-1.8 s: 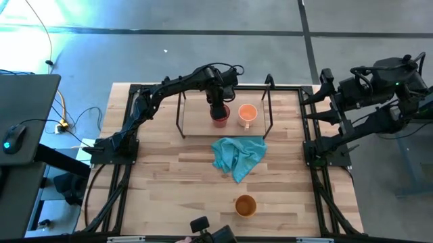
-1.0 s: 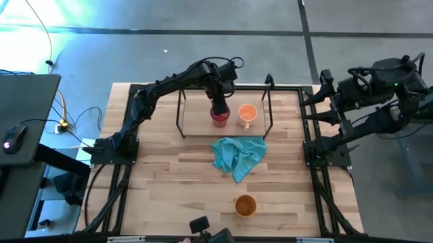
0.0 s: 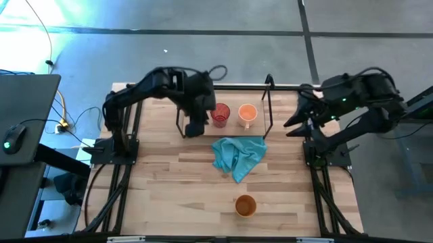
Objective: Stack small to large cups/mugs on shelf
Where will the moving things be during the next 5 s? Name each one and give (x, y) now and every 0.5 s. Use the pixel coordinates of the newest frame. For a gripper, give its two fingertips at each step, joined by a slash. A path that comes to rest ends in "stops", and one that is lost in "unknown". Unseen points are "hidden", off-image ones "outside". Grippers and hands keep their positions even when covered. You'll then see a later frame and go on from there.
tan cup: (246, 206) (246, 206) (246, 206) (246, 206) (246, 206) (246, 206) (248, 211) (252, 212) (256, 211) (260, 212) (263, 214)
robot's left gripper: (208, 119)/(208, 124) (209, 150)/(207, 154) (225, 169)/(225, 174) (236, 184)/(237, 188) (243, 194)/(244, 198) (244, 195)/(245, 199) (244, 198)/(245, 202) (244, 196)/(245, 200) (253, 193)/(253, 197) (257, 194)/(257, 198) (258, 198)/(258, 201)
robot's right gripper: (287, 135)/(285, 127) (277, 144)/(277, 136) (273, 141)/(273, 133) (286, 124)/(285, 115) (304, 113)/(303, 103) (306, 112)/(304, 103) (307, 112)/(305, 102) (308, 114)/(307, 104) (313, 125)/(311, 116) stops

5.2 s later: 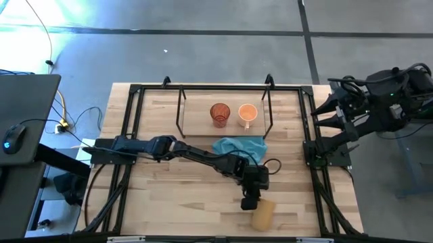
tan cup: (264, 215) (263, 214) (262, 214) (261, 214) (260, 213) (259, 213) (259, 213) (258, 212) (257, 211) (253, 199) (257, 193)
robot's left gripper: (260, 198)/(260, 201) (262, 198)/(261, 202) (254, 192)/(253, 196) (244, 191)/(244, 194) (237, 192)/(236, 196) (237, 194)/(236, 198) (241, 194)/(241, 198) (240, 194)/(239, 198) (236, 194)/(235, 197) (234, 192)/(234, 196) (235, 185)/(234, 188)
robot's right gripper: (312, 124)/(310, 116) (312, 125)/(310, 116) (314, 151)/(312, 145) (299, 184)/(297, 180) (284, 198)/(282, 193) (284, 199)/(283, 192) (277, 206)/(276, 199) (268, 207)/(268, 200) (265, 210)/(265, 203) (263, 205)/(263, 204) (267, 203)/(267, 203)

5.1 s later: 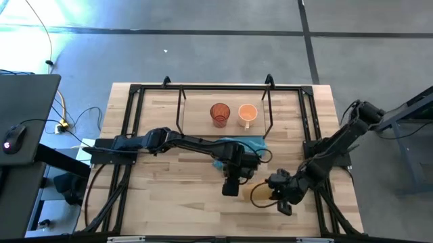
tan cup: (258, 192) (265, 178) hidden (283, 185) (288, 187) (286, 188) (281, 189) stops
robot's left gripper: (235, 183)/(234, 187) (237, 173)/(236, 177) (229, 152)/(228, 156) (224, 145)/(224, 149) (223, 145)/(222, 149) (223, 145)/(222, 149) (223, 145)/(223, 149) (223, 146)/(222, 150) (221, 143)/(220, 147) (241, 150)/(240, 155) (258, 162)/(258, 166)
robot's right gripper: (269, 199)/(269, 199) (281, 185)/(281, 185) (283, 185)/(283, 185) (288, 189)/(288, 189) (290, 193)/(290, 193) (285, 197)/(286, 194) (280, 197)/(280, 194) (273, 193)/(274, 190) (260, 183)/(260, 174) (273, 158)/(273, 147) (288, 140)/(287, 128)

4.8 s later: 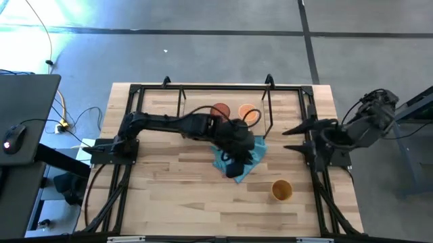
robot's left gripper: (252, 160)/(252, 164) (263, 164)/(264, 167) (265, 176)/(266, 179) (267, 180)/(268, 183) (272, 181)/(273, 183) (255, 190)/(256, 194) (244, 190)/(245, 194) (238, 187)/(238, 191) (232, 183)/(232, 186) (231, 177)/(231, 181) (229, 174)/(230, 178)
robot's right gripper: (283, 146)/(282, 135) (294, 133)/(293, 121) (300, 124)/(299, 112) (301, 124)/(300, 112) (301, 124)/(300, 112) (301, 142)/(300, 133) (297, 173)/(297, 166) (300, 191)/(301, 184) (296, 195)/(297, 189) (294, 194)/(293, 187) (288, 201)/(287, 193)

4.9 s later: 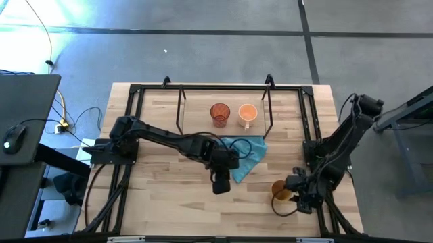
tan cup: (281, 190) (275, 189) (268, 187) (260, 184) (254, 186) (244, 184) (241, 185) (238, 186) (235, 186) (233, 185) (232, 185)
robot's left gripper: (230, 175)/(230, 179) (228, 174)/(228, 178) (228, 173)/(228, 177) (224, 172)/(225, 176) (217, 170)/(218, 174) (206, 169)/(207, 172) (205, 174)/(206, 177) (216, 181)/(217, 184) (219, 186)/(220, 189) (223, 179)/(224, 182) (221, 177)/(225, 181)
robot's right gripper: (289, 201)/(289, 193) (282, 197)/(282, 189) (275, 194)/(274, 186) (268, 190)/(268, 183) (262, 195)/(262, 188) (252, 190)/(251, 182) (249, 190)/(248, 183) (246, 193)/(245, 186) (241, 191)/(241, 184) stops

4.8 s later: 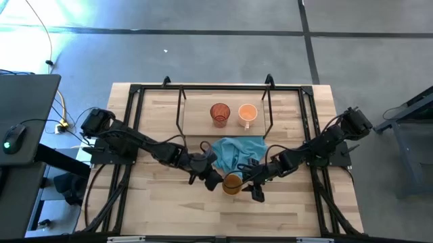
tan cup: (232, 185) (231, 185) (233, 186) (232, 188) (224, 179) (217, 170) (208, 160) (203, 142) (200, 124) (198, 115) (199, 112)
robot's left gripper: (223, 178)/(225, 181) (221, 175)/(226, 181) (224, 178)/(229, 183) (226, 180)/(229, 184) (227, 181)/(227, 181) (214, 172)/(214, 172) (206, 152)/(206, 152) (197, 129)/(197, 129) (196, 110)/(196, 110) (194, 107)/(194, 107) (194, 103)/(194, 103)
robot's right gripper: (242, 191)/(241, 184) (243, 194)/(242, 187) (244, 187)/(243, 180) (244, 187)/(244, 180) (244, 187)/(244, 179) (246, 192)/(245, 184) (247, 186)/(245, 178) (258, 171)/(255, 162) (262, 167)/(259, 157) (261, 165)/(258, 155) (261, 163)/(258, 154)

